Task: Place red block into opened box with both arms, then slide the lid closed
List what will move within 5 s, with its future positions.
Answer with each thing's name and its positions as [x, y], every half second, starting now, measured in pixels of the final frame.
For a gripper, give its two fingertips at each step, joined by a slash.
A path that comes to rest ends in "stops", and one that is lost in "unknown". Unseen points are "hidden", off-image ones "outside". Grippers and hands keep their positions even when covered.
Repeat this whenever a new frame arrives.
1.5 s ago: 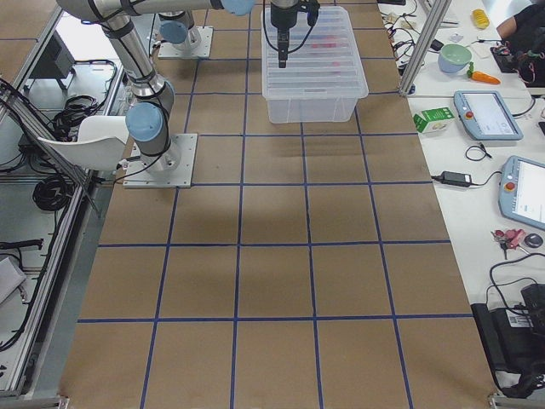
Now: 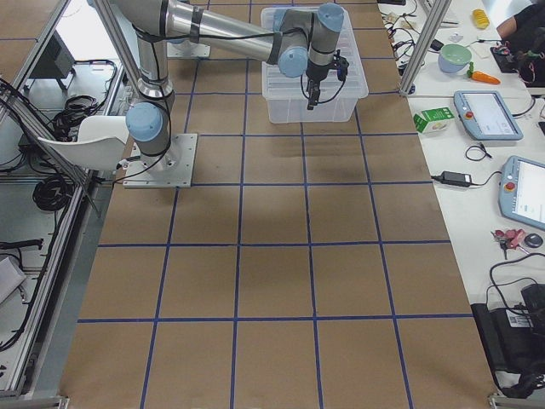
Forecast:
clear plastic box lid: [310, 50] [311, 52] [311, 57] [312, 63] [313, 68] [313, 73] [313, 77] [313, 80] stops
robot's right gripper: [309, 93]/[310, 110] [311, 96]/[312, 113] [315, 106]/[314, 124] [316, 113]/[315, 130] [317, 118]/[316, 135] [316, 124]/[316, 141] [316, 128]/[317, 146] [315, 131]/[317, 149] [315, 133]/[317, 150] [314, 134]/[317, 152] [315, 128]/[318, 145]

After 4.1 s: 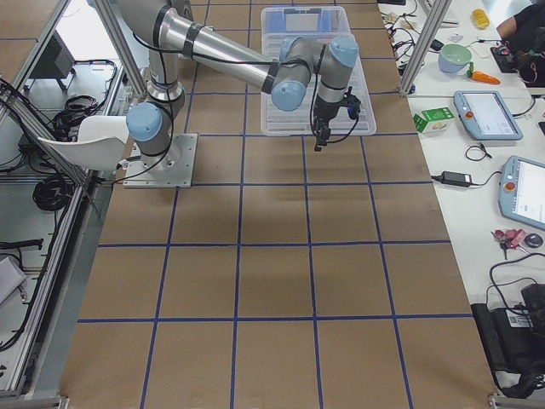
robot's left gripper: outside outside outside outside/[292, 1] [296, 7]/[290, 15] [295, 14]/[290, 21] [295, 16]/[293, 19] [297, 5]/[295, 8] outside [299, 1]/[298, 5] [293, 20]/[293, 24]
robot's right gripper: [315, 133]/[317, 151] [314, 134]/[317, 152] [315, 122]/[317, 139] [304, 96]/[305, 114] [290, 81]/[289, 100] stops

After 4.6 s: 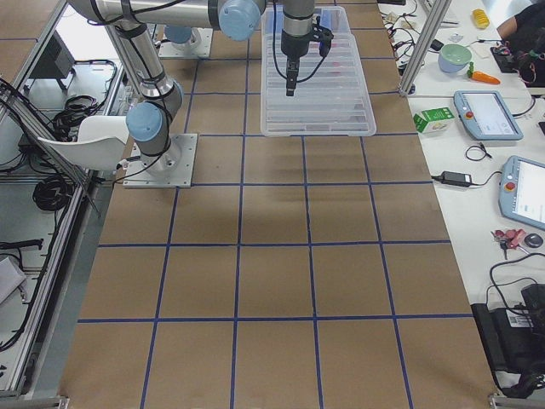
robot's left gripper: [299, 3]/[298, 7] [292, 22]/[292, 26] [288, 35]/[288, 39] [287, 42]/[287, 46] [287, 47]/[287, 51] [292, 35]/[291, 45] [293, 14]/[293, 25] outside/[291, 1] outside stops
robot's right gripper: [292, 78]/[290, 96] [291, 78]/[290, 97] [292, 78]/[290, 97] [291, 78]/[290, 97] [292, 78]/[290, 97] [292, 79]/[290, 97] [291, 81]/[290, 99] [297, 103]/[294, 122] [309, 129]/[309, 148] [312, 139]/[312, 158] [310, 142]/[309, 161]

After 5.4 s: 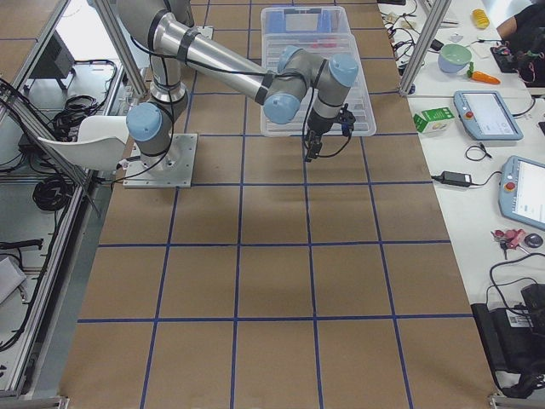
clear plastic box lid: [313, 83] [313, 77] [313, 71] [313, 65] [311, 59] [310, 54] stops
robot's right gripper: [307, 142]/[307, 161] [308, 136]/[309, 155] [311, 127]/[313, 146] [311, 119]/[314, 137] [309, 111]/[314, 128] [308, 105]/[313, 122] [307, 102]/[313, 119] [307, 101]/[313, 118] [311, 91]/[317, 108] [299, 63]/[298, 81] [287, 58]/[286, 75]

